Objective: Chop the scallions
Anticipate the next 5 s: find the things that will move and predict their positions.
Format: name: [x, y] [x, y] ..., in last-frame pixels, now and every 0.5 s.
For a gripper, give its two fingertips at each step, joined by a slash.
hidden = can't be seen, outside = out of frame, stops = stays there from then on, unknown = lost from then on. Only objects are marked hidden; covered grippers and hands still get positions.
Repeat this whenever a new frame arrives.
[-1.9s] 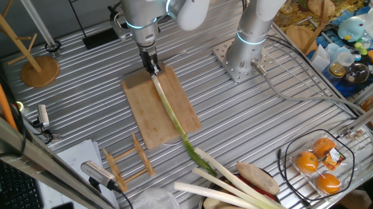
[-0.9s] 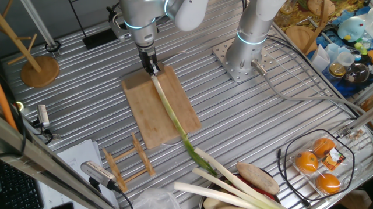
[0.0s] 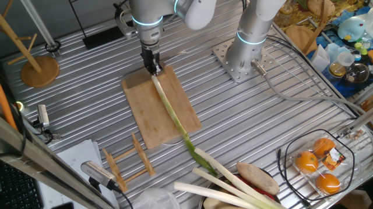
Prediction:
steel cleaver: [150, 71] [150, 71] [145, 73] [140, 74] [140, 74] [140, 75] [140, 75] [136, 77] [133, 80] stops
gripper: [153, 77]/[153, 77] [152, 77]/[152, 77] [147, 78]/[147, 78] [142, 80]/[142, 79] [141, 80]/[141, 80] [142, 81]/[142, 80] [141, 81]/[141, 81] [137, 82]/[137, 82] [135, 86]/[135, 86] stops

